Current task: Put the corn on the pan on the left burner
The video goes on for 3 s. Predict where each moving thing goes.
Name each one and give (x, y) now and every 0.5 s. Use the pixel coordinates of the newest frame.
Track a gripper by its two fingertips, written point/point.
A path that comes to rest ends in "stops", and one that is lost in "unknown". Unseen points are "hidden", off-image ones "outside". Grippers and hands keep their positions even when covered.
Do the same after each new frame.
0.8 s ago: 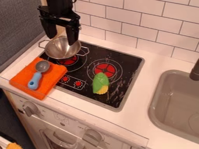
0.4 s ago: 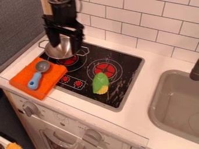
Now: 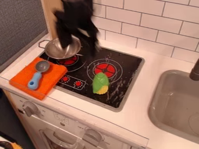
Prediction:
green and yellow toy corn: (101, 83) (101, 83) (103, 83) (99, 78) (78, 47) (73, 48) (68, 48)
black robot gripper: (65, 48)/(91, 57) (86, 76)/(106, 88) (94, 80)/(113, 90) (92, 75)/(109, 82) (71, 47)/(87, 53) (65, 45)/(82, 51) (60, 44)/(77, 49)

